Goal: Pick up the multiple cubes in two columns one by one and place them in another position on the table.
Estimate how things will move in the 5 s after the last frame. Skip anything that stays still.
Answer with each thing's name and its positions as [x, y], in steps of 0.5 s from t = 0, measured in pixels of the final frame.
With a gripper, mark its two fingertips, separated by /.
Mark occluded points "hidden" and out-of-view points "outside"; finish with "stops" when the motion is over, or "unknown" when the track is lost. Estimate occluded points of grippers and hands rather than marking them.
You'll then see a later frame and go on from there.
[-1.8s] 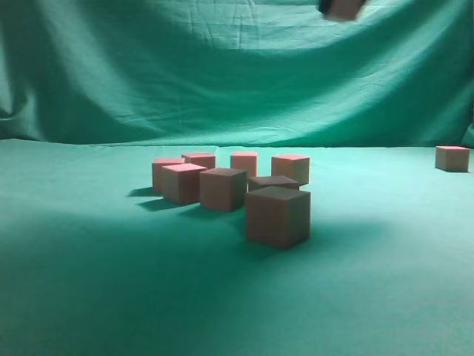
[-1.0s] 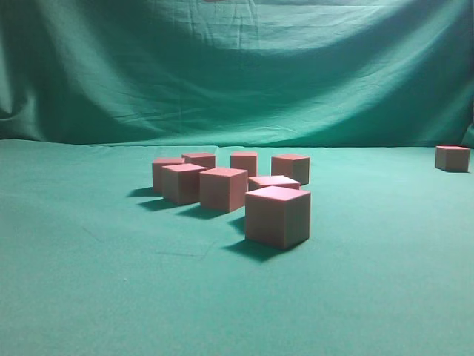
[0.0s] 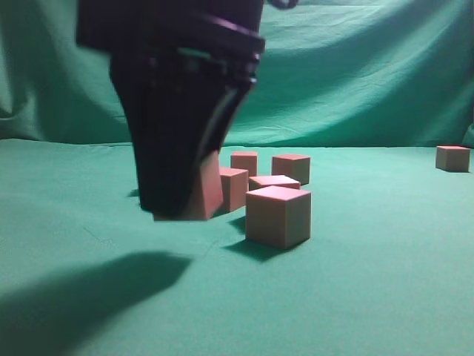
pink cube: [188, 186] [180, 215] [182, 217] [195, 212] [209, 207] [204, 215] [196, 221] [190, 224] stops
black robot gripper: [163, 210]/[196, 193] [159, 241]/[188, 223] [162, 243]/[190, 224] [175, 239]/[203, 220] [187, 235]/[216, 217] [182, 242]/[210, 223] [171, 246]/[204, 225] [174, 229]/[213, 207] [227, 132]/[276, 116] [281, 36]/[339, 24] [407, 90]/[473, 84]

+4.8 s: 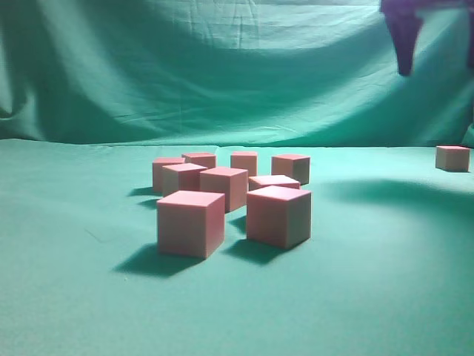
pink cube: [453, 158] [453, 158] [446, 143] [416, 80] [310, 20] [183, 92] [127, 159] [113, 203] [115, 215] stops
black robot gripper: [404, 74]/[473, 68] [414, 123]/[473, 118] [416, 147]/[466, 141] [395, 87]/[432, 79] [290, 30]/[323, 19] [154, 107]/[198, 95] [94, 179]/[147, 163] [82, 225]/[135, 205] [47, 228]/[155, 200] outside outside

